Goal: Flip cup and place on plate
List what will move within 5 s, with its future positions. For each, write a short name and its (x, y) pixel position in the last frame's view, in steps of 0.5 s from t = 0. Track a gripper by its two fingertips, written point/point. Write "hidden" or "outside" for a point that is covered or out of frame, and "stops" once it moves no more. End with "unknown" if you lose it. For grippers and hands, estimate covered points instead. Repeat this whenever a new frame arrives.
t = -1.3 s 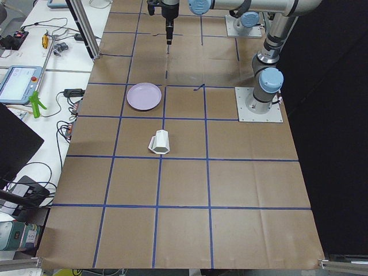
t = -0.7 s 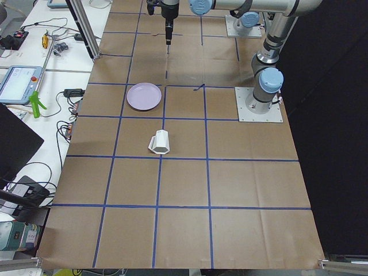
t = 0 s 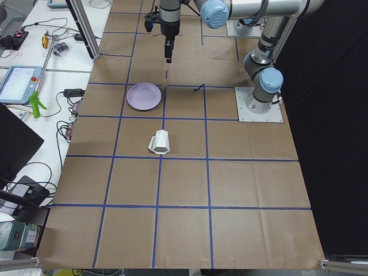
white faceted cup: (160, 142) (160, 142) (160, 142) (160, 142) (160, 142) (160, 142) (157, 136) (152, 125) (148, 115) (145, 104) (143, 93)
robot gripper: (168, 63)/(168, 60) (164, 93)/(165, 92) (160, 124)/(162, 123) (157, 151)/(159, 151) (158, 147)/(159, 150) (158, 143)/(159, 149) (155, 136)/(156, 142) (149, 127)/(150, 130) (146, 115)/(147, 117) (145, 101)/(146, 101) (145, 87)/(146, 86)

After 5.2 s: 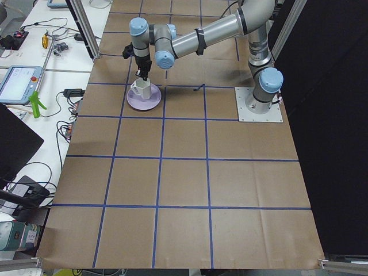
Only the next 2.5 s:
robot gripper: (144, 81)/(145, 79) (146, 82)/(147, 80) (145, 83)/(150, 78) (146, 77)/(154, 67) (152, 61)/(157, 50) (155, 49)/(159, 38)

